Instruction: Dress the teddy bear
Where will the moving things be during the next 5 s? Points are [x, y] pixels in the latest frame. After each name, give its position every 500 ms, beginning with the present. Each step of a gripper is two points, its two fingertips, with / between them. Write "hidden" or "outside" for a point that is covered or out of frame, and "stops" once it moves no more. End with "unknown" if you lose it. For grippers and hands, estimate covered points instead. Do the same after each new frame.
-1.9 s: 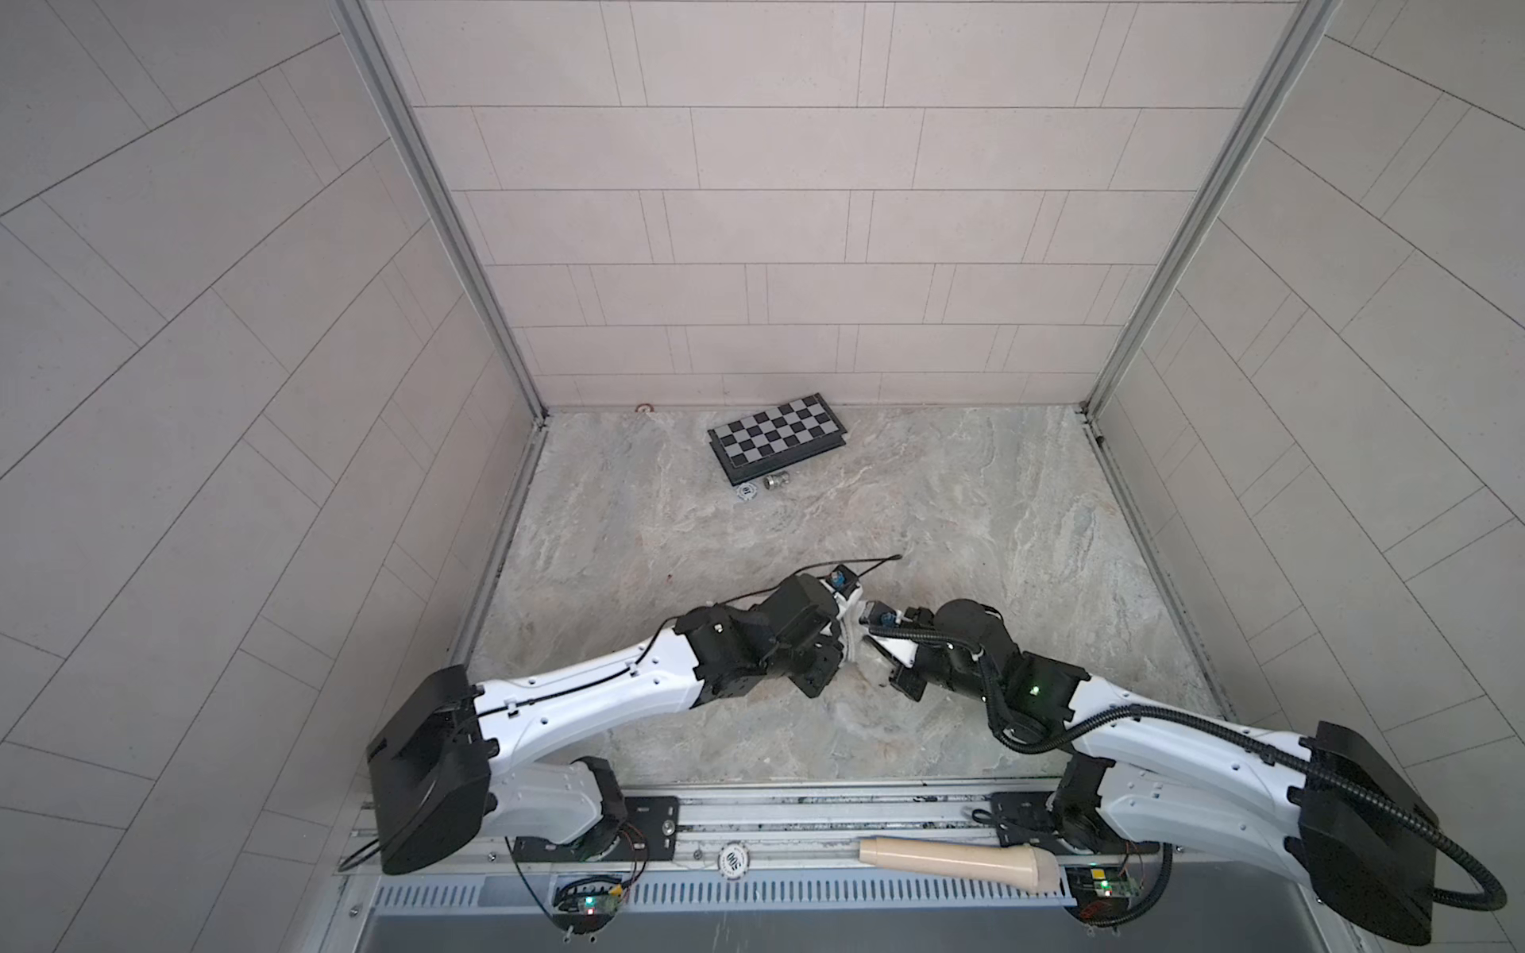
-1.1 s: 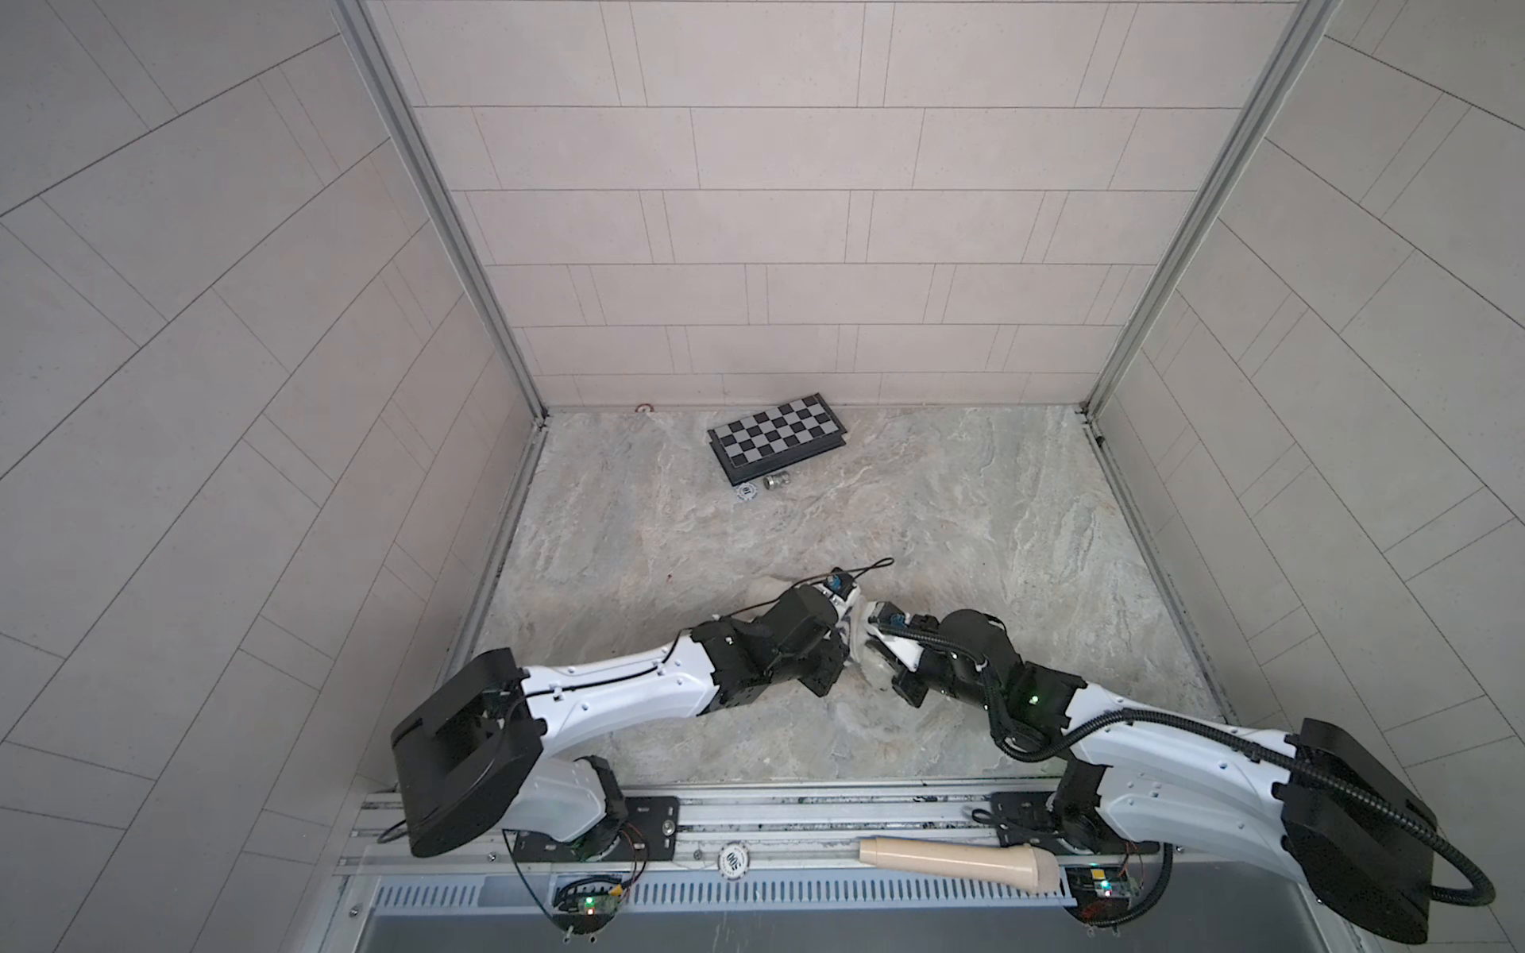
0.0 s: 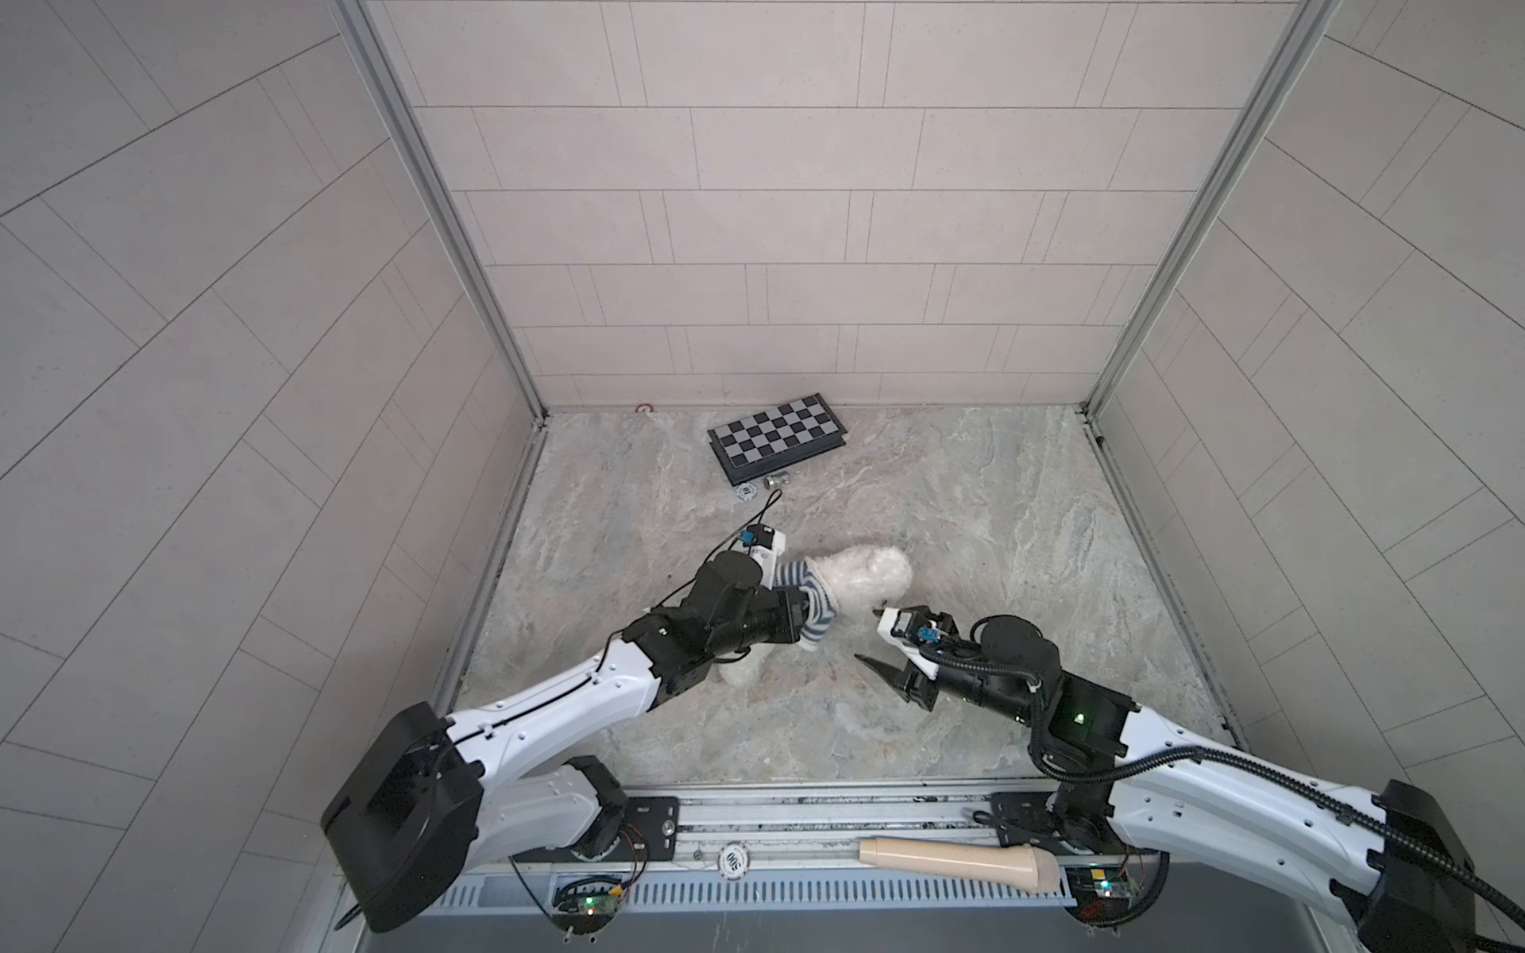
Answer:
white teddy bear: [815, 603] [832, 587] [848, 572] [848, 580] [843, 585] [835, 590] [834, 591] [828, 589] [811, 597] stops
blue and white striped sweater: [805, 600] [826, 588] [846, 577] [850, 585] [847, 588] [842, 594] [840, 596] [830, 593] [816, 598] stops
left gripper: [808, 605]/[805, 619] [820, 588]/[818, 600] [832, 572]/[832, 581] [834, 578]/[834, 587] [830, 581]/[830, 588] [825, 587]/[825, 594] [826, 590]/[826, 597] [825, 580]/[825, 587] [816, 586]/[816, 595] stops
right gripper: [877, 615]/[855, 655] [872, 612]/[861, 637] [867, 610]/[867, 619] [897, 604]/[897, 612] [909, 599]/[909, 606] [906, 598]/[905, 605] [904, 595]/[901, 602] [888, 608]/[877, 620] [862, 601]/[848, 626] [845, 594]/[833, 618] [833, 596]/[827, 610]

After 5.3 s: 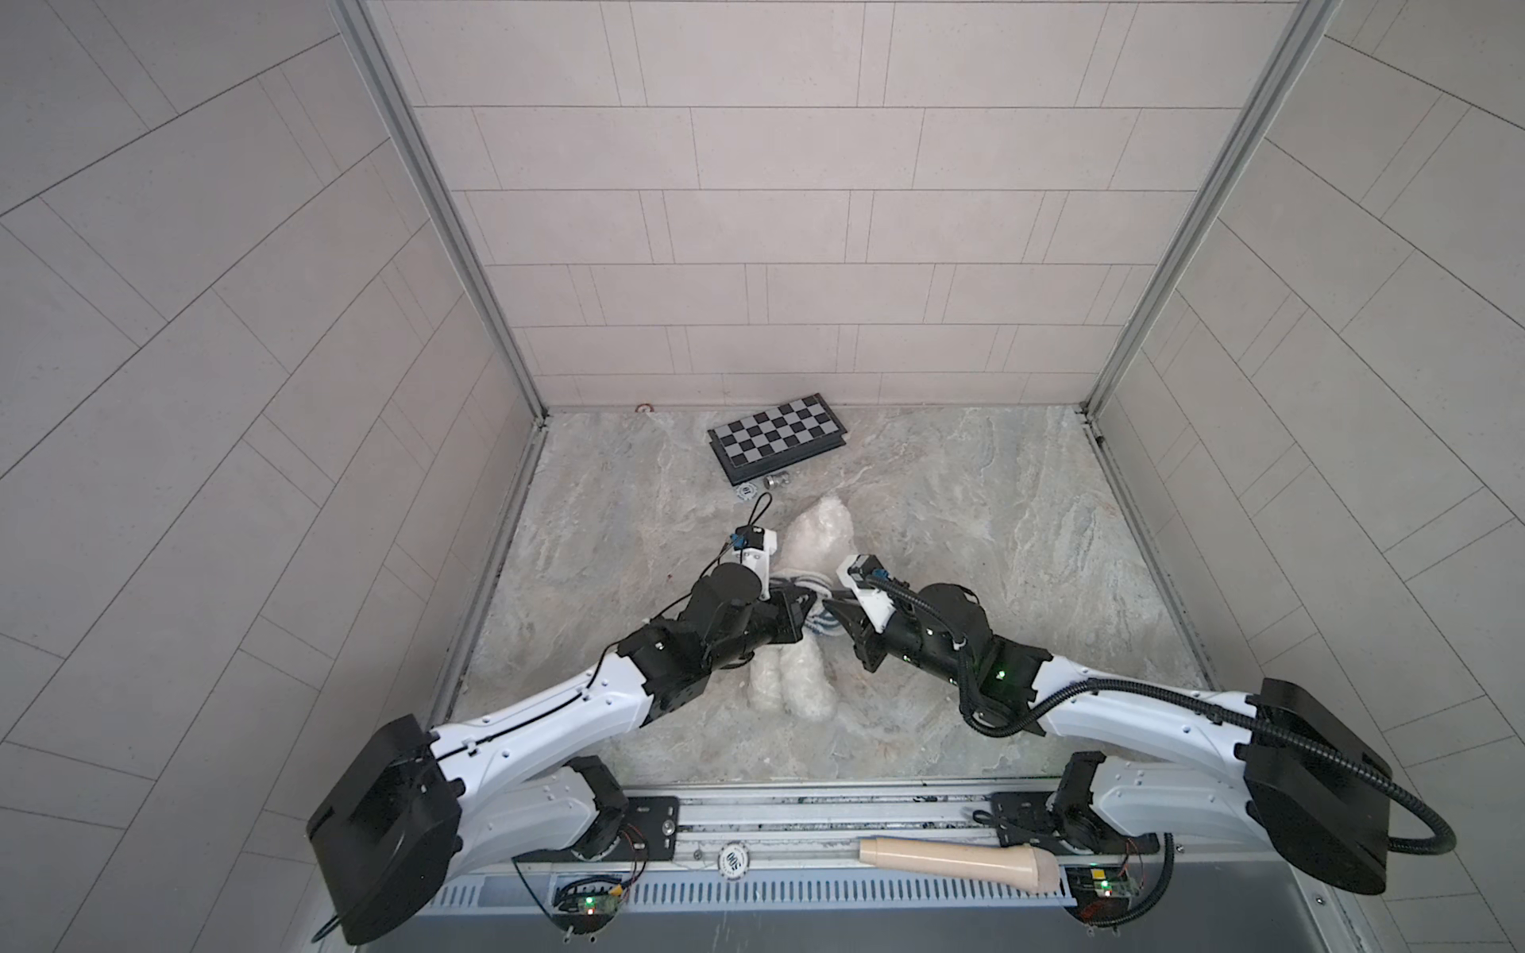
white teddy bear: [803, 605] [798, 605] [793, 605] [803, 605] [811, 607] [817, 604] [824, 609] [826, 608] [825, 618] [809, 633] [799, 639]
blue and white striped sweater: [810, 605] [805, 603] [801, 605] [805, 608] [813, 609] [819, 607] [827, 612] [829, 608] [829, 614] [822, 631] [816, 637]
left gripper: [815, 596]/[813, 605] [813, 593]/[810, 603] [805, 596]/[805, 603] [810, 598]/[810, 605] [821, 601]/[821, 608] [827, 597]/[827, 604] [828, 599]/[828, 606] [834, 597]/[834, 604] [835, 605]/[835, 613] [833, 619]/[830, 631] [831, 627]/[826, 642]
right gripper: [827, 598]/[824, 605] [832, 600]/[829, 608] [832, 603]/[829, 610] [839, 610]/[836, 617] [852, 616]/[849, 623] [858, 613]/[852, 623] [859, 625]/[849, 646] [862, 620]/[853, 641] [856, 624]/[852, 638] [847, 636]/[845, 649] [843, 642]/[843, 654]

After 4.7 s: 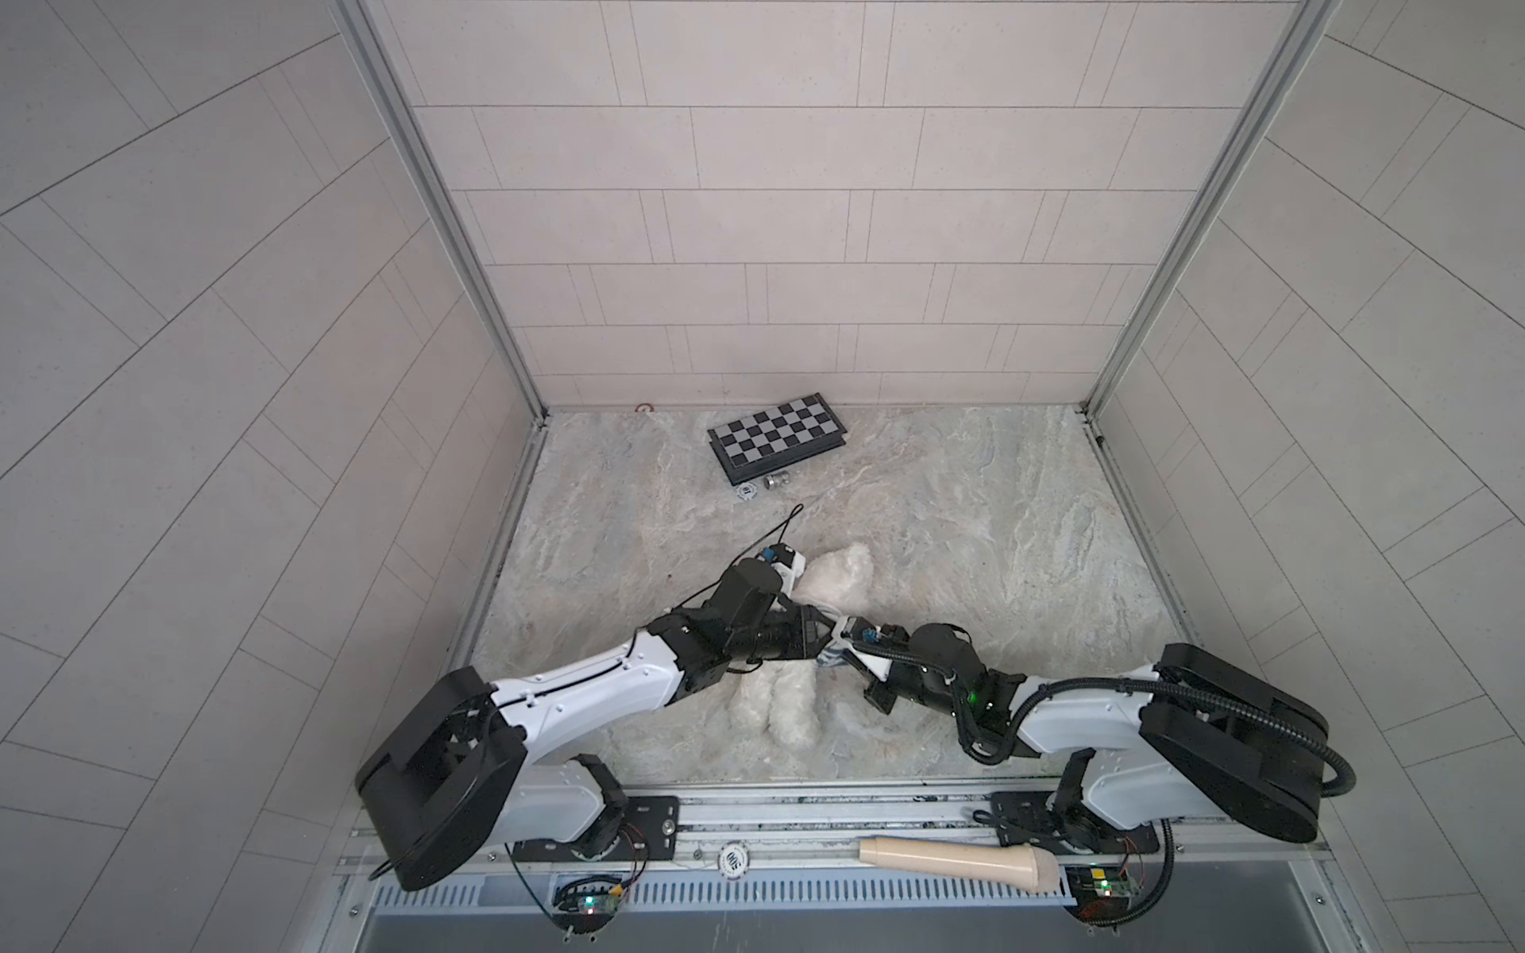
white teddy bear: [801, 639] [798, 640] [794, 639] [803, 634] [816, 635] [826, 646] [832, 652] [838, 651] [839, 649] [816, 642] [798, 641]
left gripper: [834, 624]/[829, 639] [829, 628]/[824, 644] [823, 630]/[818, 647] [818, 621]/[816, 633] [821, 619]/[821, 627] [831, 626]/[831, 633] [839, 626]/[839, 633] [852, 618]/[852, 626] [857, 611]/[857, 618] [823, 608]/[822, 617] [792, 607]/[789, 618]
right gripper: [843, 641]/[843, 653] [842, 642]/[842, 654] [841, 643]/[841, 654] [847, 628]/[847, 636] [856, 616]/[855, 625] [870, 616]/[860, 637] [878, 620]/[862, 650] [876, 628]/[868, 647] [868, 630]/[866, 641] [834, 616]/[829, 628] [809, 613]/[800, 627]

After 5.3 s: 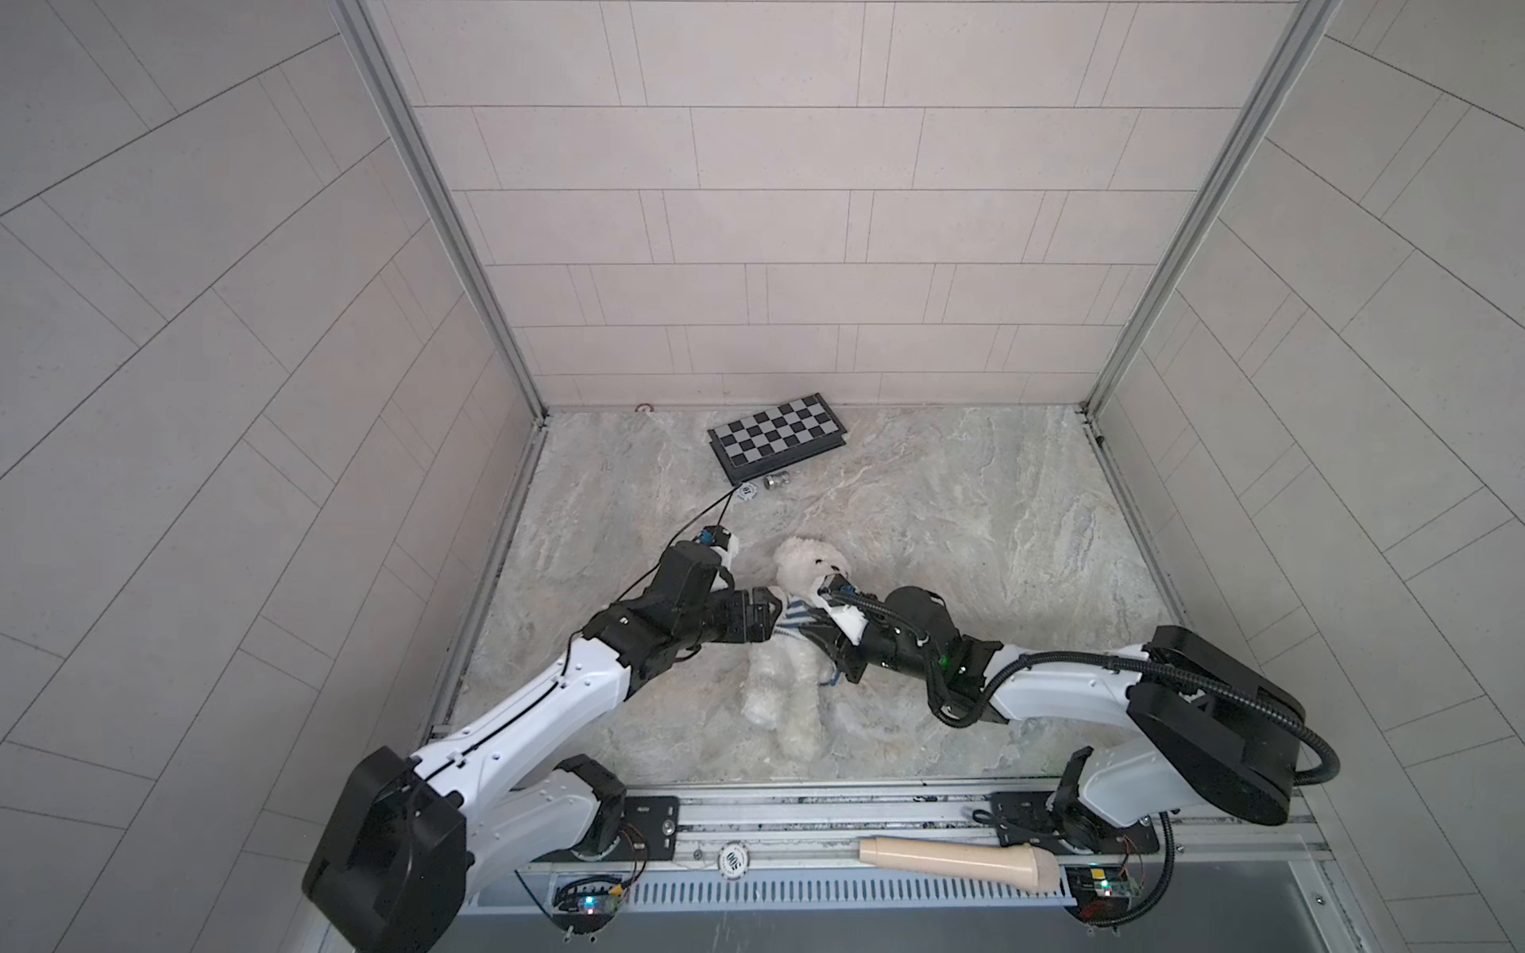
white teddy bear: [793, 641] [793, 641] [793, 641] [790, 639] [773, 633] [767, 631] [765, 629] [768, 627] [785, 631] [796, 629] [801, 628]
left gripper: [782, 605]/[779, 617] [774, 605]/[772, 619] [817, 620]/[811, 635] [810, 620]/[805, 635] [770, 615]/[765, 631] [760, 614]/[758, 631] [760, 612]/[758, 629] [763, 610]/[760, 627] [777, 615]/[772, 631] [801, 652]/[794, 669] [802, 658]/[796, 675]
right gripper: [808, 610]/[796, 627] [858, 591]/[839, 610] [870, 608]/[852, 624] [871, 613]/[852, 628] [864, 608]/[843, 624] [847, 582]/[826, 594] [831, 573]/[812, 585] [832, 572]/[816, 584] [858, 596]/[844, 605] [866, 596]/[853, 603] [873, 598]/[860, 605]

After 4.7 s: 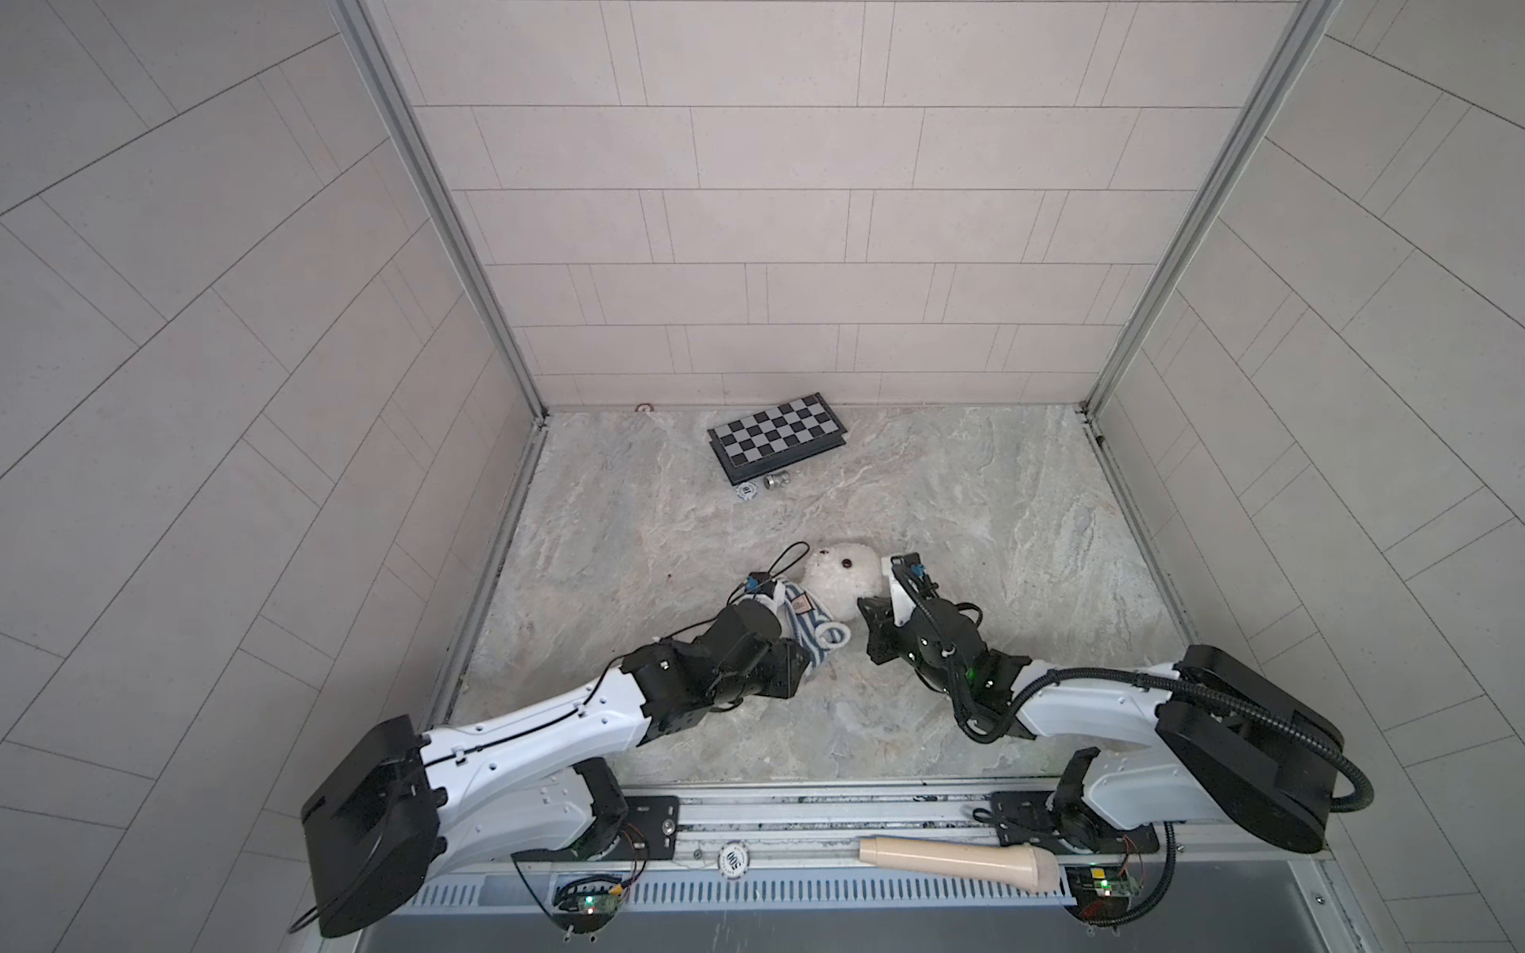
left gripper: [805, 658]/[798, 674] [799, 658]/[794, 676] [791, 669]/[786, 688] [775, 678]/[771, 697] [780, 676]/[775, 695] [789, 674]/[784, 692] [796, 672]/[790, 690] [803, 670]/[796, 687] stops
right gripper: [870, 596]/[858, 603] [876, 600]/[862, 607] [885, 608]/[870, 615] [892, 608]/[876, 615] [895, 610]/[875, 621] [887, 617]/[869, 631] [864, 629]/[855, 643] [841, 641]/[842, 655] [829, 646]/[833, 660] stops

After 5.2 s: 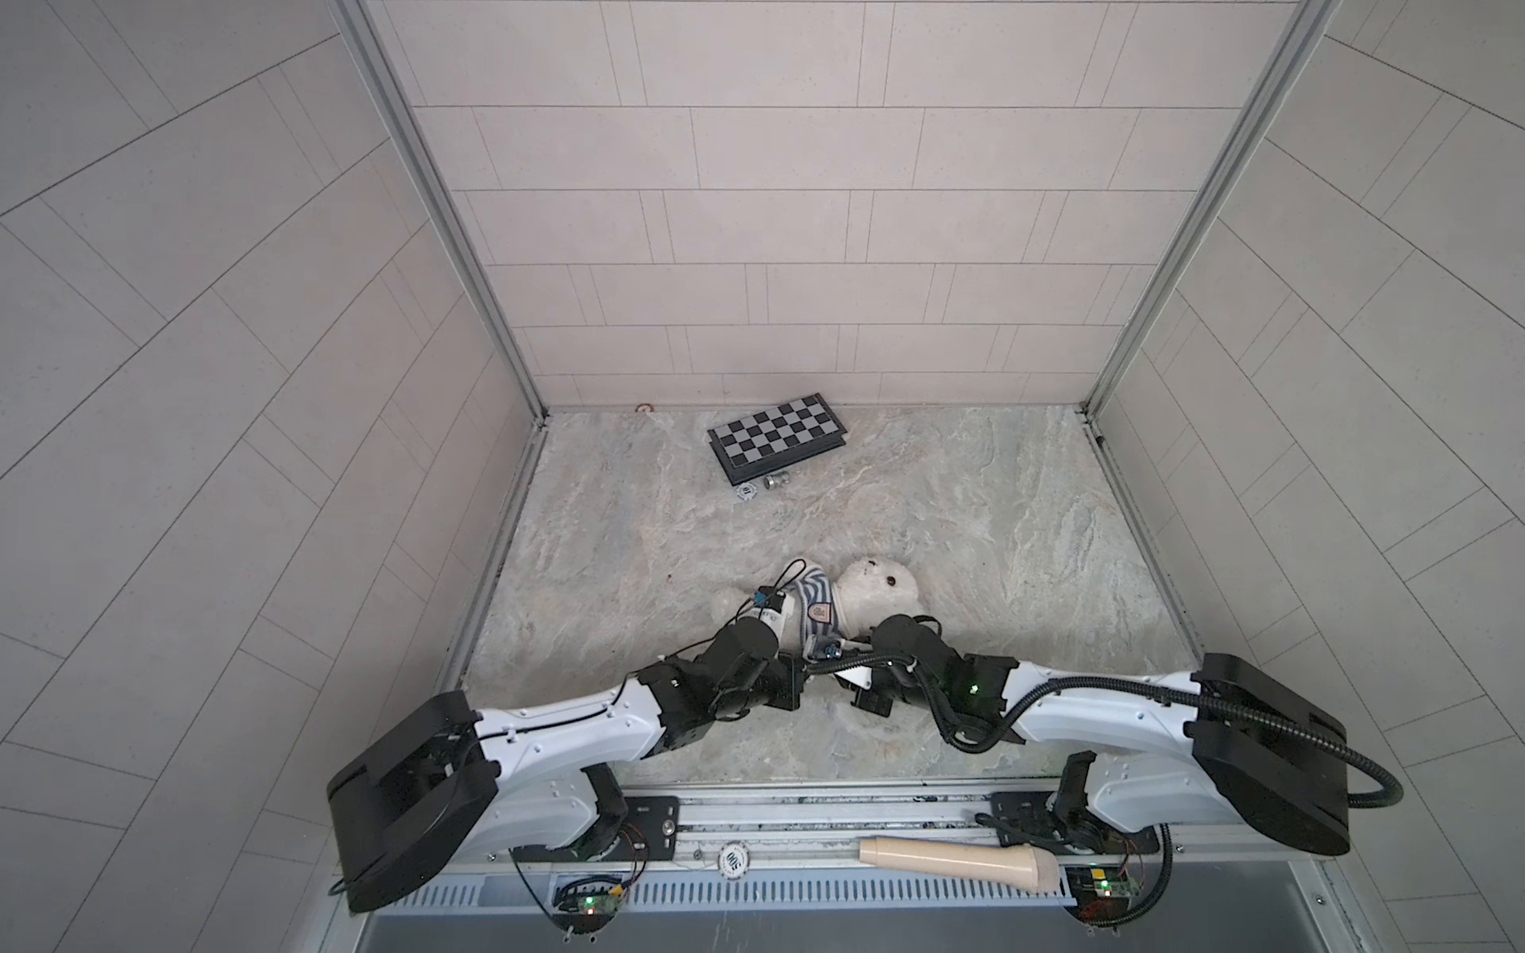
white teddy bear: [813, 619] [805, 615] [805, 615] [810, 627] [824, 639] [824, 641] stops
blue and white striped sweater: [815, 612] [805, 608] [803, 608] [810, 622] [822, 641] [824, 643] [829, 643] [829, 643] [825, 652] stops
left gripper: [808, 669]/[801, 686] [805, 669]/[798, 686] [801, 669]/[793, 686] [796, 658]/[789, 674] [793, 658]/[786, 677] [805, 653]/[798, 667] [808, 648]/[801, 662] [815, 655]/[810, 665] [830, 657]/[825, 667] stops
right gripper: [820, 646]/[824, 660] [808, 641]/[813, 655] [805, 641]/[810, 655] [824, 650]/[832, 665] [839, 658]/[846, 674] [843, 629]/[841, 639] [848, 622]/[846, 629] [846, 627]/[843, 636] [840, 643]/[837, 651] stops

